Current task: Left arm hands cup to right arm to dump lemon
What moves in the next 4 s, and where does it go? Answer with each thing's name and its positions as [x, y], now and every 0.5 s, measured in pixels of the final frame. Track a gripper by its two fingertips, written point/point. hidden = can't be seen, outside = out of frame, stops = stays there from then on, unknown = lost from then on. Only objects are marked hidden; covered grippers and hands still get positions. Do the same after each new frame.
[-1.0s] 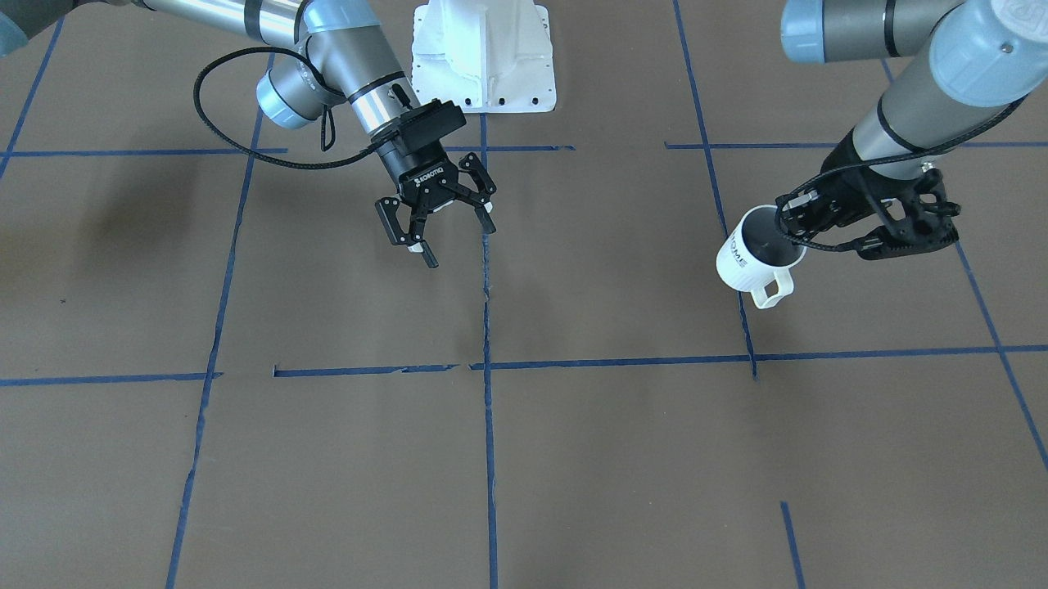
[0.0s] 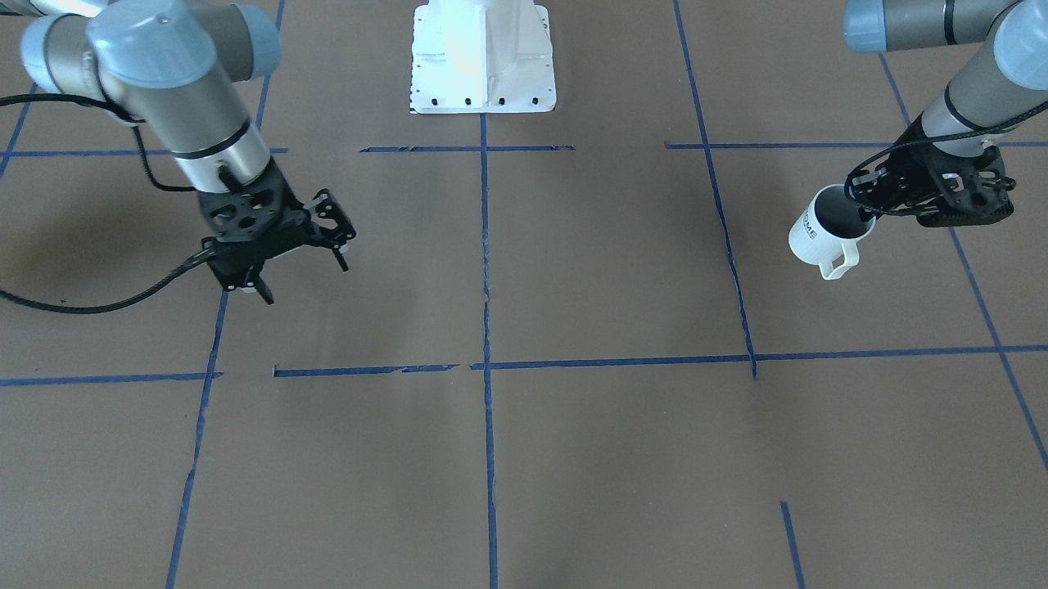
white mug: [830, 229] [851, 239] [856, 245] [859, 249] stops
robot's left gripper: [869, 217]/[867, 217] [888, 227]/[885, 227] [894, 247]/[892, 246] [929, 247]/[894, 246] outside/[990, 225] outside outside outside outside
robot's right gripper: [339, 266]/[272, 297] [180, 277]/[106, 314] [51, 267]/outside [34, 261]/outside outside outside outside outside outside

